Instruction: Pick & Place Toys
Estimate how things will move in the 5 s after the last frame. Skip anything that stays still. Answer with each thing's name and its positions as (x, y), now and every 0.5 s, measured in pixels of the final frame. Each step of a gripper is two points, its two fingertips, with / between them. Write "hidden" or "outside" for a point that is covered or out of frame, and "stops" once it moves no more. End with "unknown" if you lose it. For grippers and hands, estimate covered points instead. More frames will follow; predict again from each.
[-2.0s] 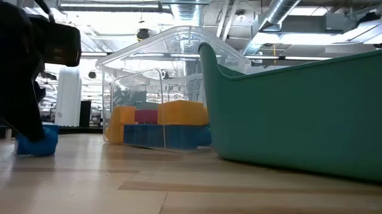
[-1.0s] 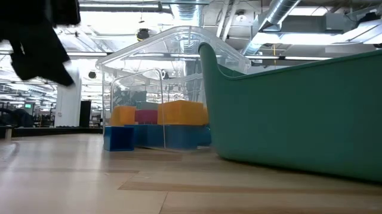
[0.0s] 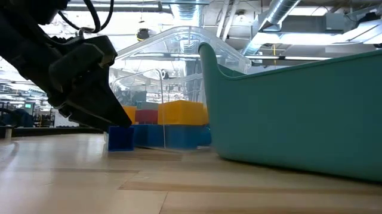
small blue block: (120, 139) (122, 139) (134, 113) (146, 87) (159, 62) (175, 95) hidden hidden hidden hidden hidden
robot's left gripper: (119, 132)/(130, 125) (120, 145)/(129, 140) (90, 116)/(83, 95) (131, 9)/outside (166, 70)/(164, 60) (169, 58)/(170, 43) (159, 30)/(160, 11) (149, 16)/outside (151, 21)/outside stops
robot's right gripper: outside outside outside outside (269, 20)/(279, 27) (281, 42)/(288, 49) (287, 46)/(288, 54) (299, 108)/(287, 111) (295, 130)/(281, 130) (298, 158)/(284, 155) (304, 149)/(297, 148)

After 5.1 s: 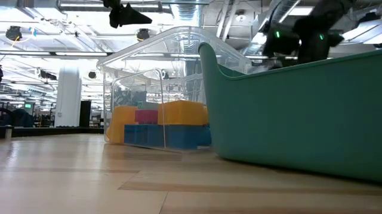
small yellow block: hidden (254, 42) (215, 26) (261, 64) hidden hidden hidden hidden hidden hidden hidden
green block: hidden (258, 51) (224, 39) (267, 68) hidden hidden hidden hidden hidden hidden hidden
robot's left gripper: (152, 21)/outside (150, 24)/outside (127, 44)/(123, 27) (123, 38)/(116, 21) (129, 31)/(124, 11) (131, 28)/(128, 7) (133, 25)/(130, 2) (133, 25)/(131, 2) stops
robot's right gripper: (296, 138)/(291, 137) (242, 55)/(242, 62) (202, 39)/(203, 48) (249, 74)/(250, 78) (268, 92)/(268, 96) (276, 123)/(276, 126) (272, 124)/(273, 127) (289, 126)/(288, 131) (290, 129)/(272, 126) (298, 139)/(276, 137) (291, 151)/(280, 149)

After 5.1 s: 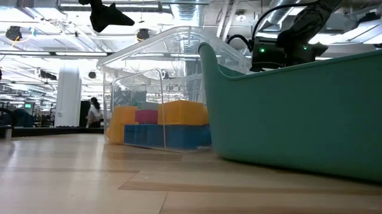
green block: hidden hidden (217, 39) (203, 48) (201, 53) (179, 82) (152, 115) stops
robot's left gripper: (134, 23)/outside (134, 24)/outside (135, 25)/(133, 4) (129, 31)/(125, 9) (129, 30)/(125, 9) (129, 30)/(125, 9) (128, 26)/(127, 8) (124, 25)/(128, 8) stops
robot's right gripper: (294, 149)/(284, 148) (269, 93)/(267, 96) (205, 40)/(205, 47) (196, 54)/(196, 63) (194, 52)/(195, 62) (194, 43)/(195, 68) (234, 59)/(238, 69) (237, 104)/(242, 116) (232, 126)/(236, 136) (229, 134)/(232, 140) (231, 124)/(234, 134)

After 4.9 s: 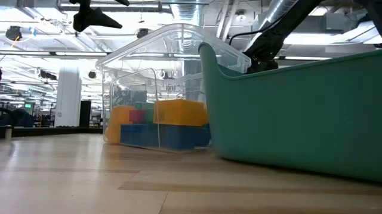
medium blue block: hidden hidden hidden hidden hidden hidden (192, 45) (190, 44) (187, 43) (178, 99) (178, 99)
robot's left gripper: (123, 27)/(129, 6) (123, 26)/(130, 5) (124, 25)/(130, 3) (124, 24)/(130, 2) (125, 22)/(128, 1) (122, 27)/(124, 10) (119, 32)/(119, 17) stops
robot's right gripper: (232, 128)/(236, 137) (227, 124)/(225, 130) (229, 143)/(226, 145) (227, 144)/(226, 144) (228, 87)/(230, 90) (202, 26)/(203, 35) (181, 53)/(184, 63) (179, 53)/(181, 63) (176, 44)/(182, 68) (176, 41)/(183, 68) (254, 40)/(255, 62)

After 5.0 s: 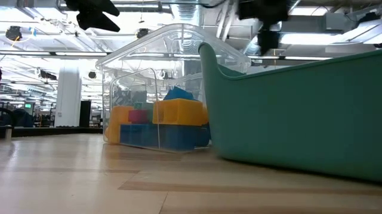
large blue block: hidden hidden hidden hidden hidden hidden hidden hidden (321, 33) (215, 16) (192, 17)
robot's left gripper: (120, 31)/(120, 16) (125, 24)/(128, 9) (132, 31)/(137, 19) (137, 36)/(142, 24) (137, 36)/(142, 24) (138, 35)/(143, 23) (140, 32)/(145, 19) (142, 29)/(146, 14) (145, 24)/(149, 7) (144, 18)/(148, 1) (136, 5)/outside
robot's right gripper: (254, 40)/(255, 62) (363, 50)/(331, 67) outside/(336, 104) outside/(333, 121) outside/(340, 141) outside/(341, 152) (379, 151)/(345, 149) (366, 116)/(343, 121) (320, 35)/(311, 57) (194, 2)/(193, 30) outside/(176, 26)

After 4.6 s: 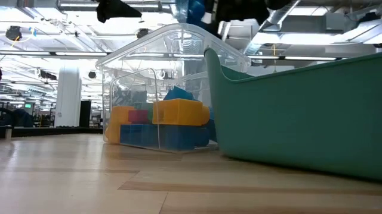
green block: (152, 115) (152, 115) (152, 115) (147, 115) (140, 115) stops
large blue block: (193, 13) (192, 17) (192, 22) (188, 55) (178, 99) stops
robot's left gripper: (142, 15)/outside (135, 5)/outside (136, 4)/outside (136, 3)/outside (137, 3)/outside (127, 15)/(138, 2) (128, 20)/(138, 5) (133, 16)/(142, 0) (132, 5)/outside outside outside
robot's right gripper: outside/(185, 30) outside/(176, 26) (181, 2)/(180, 39) outside/(186, 39) (210, 16)/(211, 51) (256, 59)/(256, 86) (264, 97)/(254, 113) (262, 134)/(252, 141) (256, 147)/(248, 150) (267, 140)/(265, 141) (223, 42)/(224, 46)

